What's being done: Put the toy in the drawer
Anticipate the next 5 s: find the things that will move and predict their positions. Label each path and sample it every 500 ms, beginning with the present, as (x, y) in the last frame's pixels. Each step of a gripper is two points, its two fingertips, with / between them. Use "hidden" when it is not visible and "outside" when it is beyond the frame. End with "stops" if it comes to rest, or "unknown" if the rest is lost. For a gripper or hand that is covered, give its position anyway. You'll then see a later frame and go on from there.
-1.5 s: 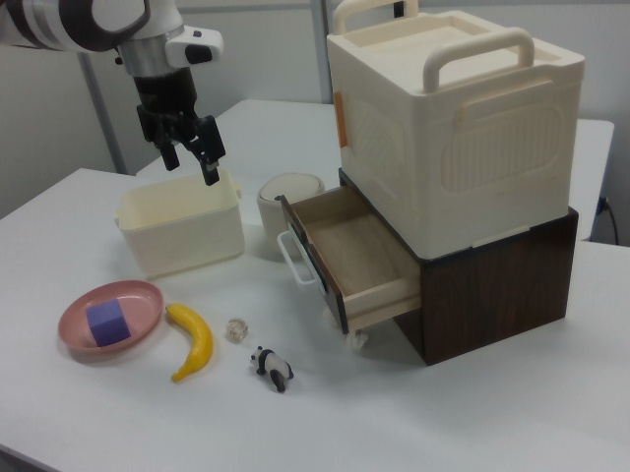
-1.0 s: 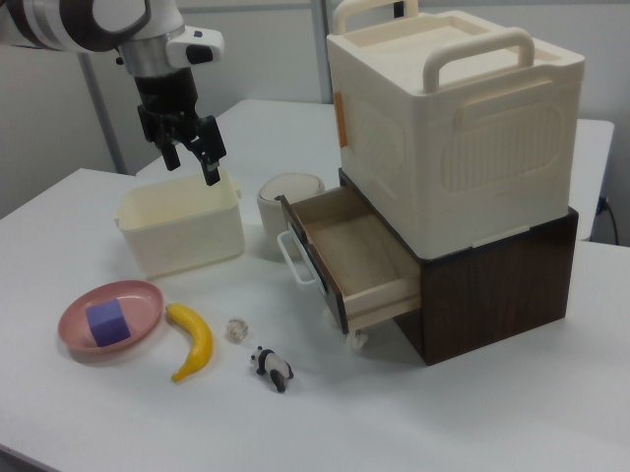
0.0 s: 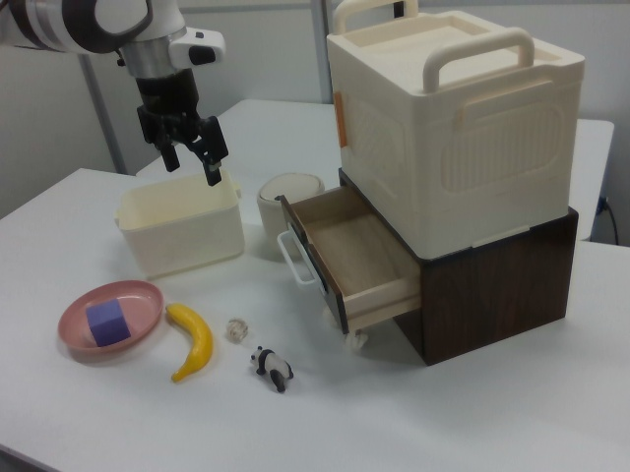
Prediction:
toy panda: (272, 368) (272, 368) (272, 368) (272, 368) (273, 369) (275, 369) (272, 359) (259, 325) (247, 291) (277, 255) (314, 219)
gripper: (215, 184)/(177, 172) (225, 216)/(177, 213) (248, 271)/(200, 267) (261, 326)/(220, 322) (277, 347)/(242, 344) (295, 374)/(259, 369) (296, 379)/(261, 374) (298, 370)/(264, 364) (273, 309)/(240, 303) (253, 218)/(220, 205) (319, 210)/(289, 188)

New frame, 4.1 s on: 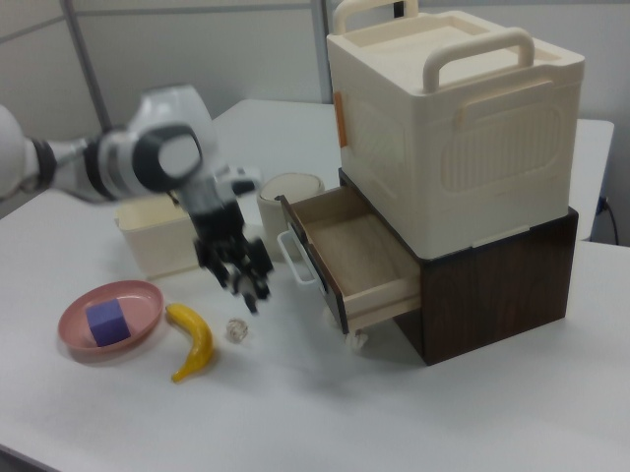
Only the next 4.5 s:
toy panda: (245, 286) (282, 250) (319, 214) (344, 237) (353, 270) (356, 276) stops
gripper: (264, 298)/(231, 291) (258, 213)/(225, 199) (330, 208)/(302, 185) (360, 213)/(335, 186) (362, 211)/(337, 183) (335, 216)/(311, 190) (238, 192)/(212, 172) (219, 177)/(183, 163) stops

